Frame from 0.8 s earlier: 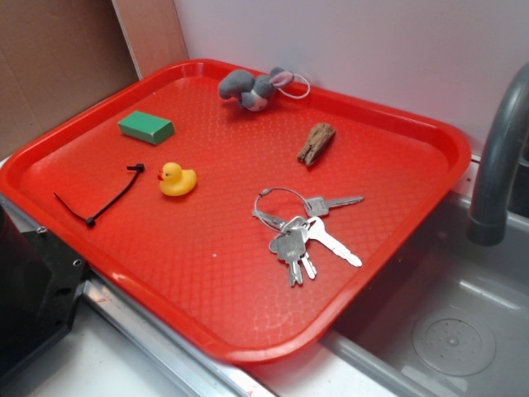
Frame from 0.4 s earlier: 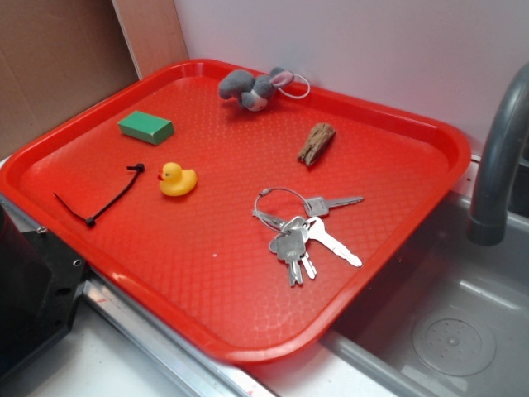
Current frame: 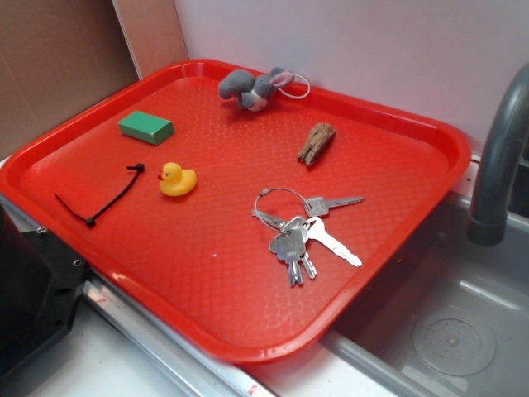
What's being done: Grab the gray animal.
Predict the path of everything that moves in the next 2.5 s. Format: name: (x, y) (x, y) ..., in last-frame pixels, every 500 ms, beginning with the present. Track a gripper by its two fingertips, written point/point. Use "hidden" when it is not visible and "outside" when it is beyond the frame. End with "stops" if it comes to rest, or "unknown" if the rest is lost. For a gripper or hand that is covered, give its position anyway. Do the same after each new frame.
robot's right gripper: outside outside (227, 32)/(234, 54) (233, 65)/(245, 86) (234, 103)/(246, 125) (216, 99)/(230, 110)

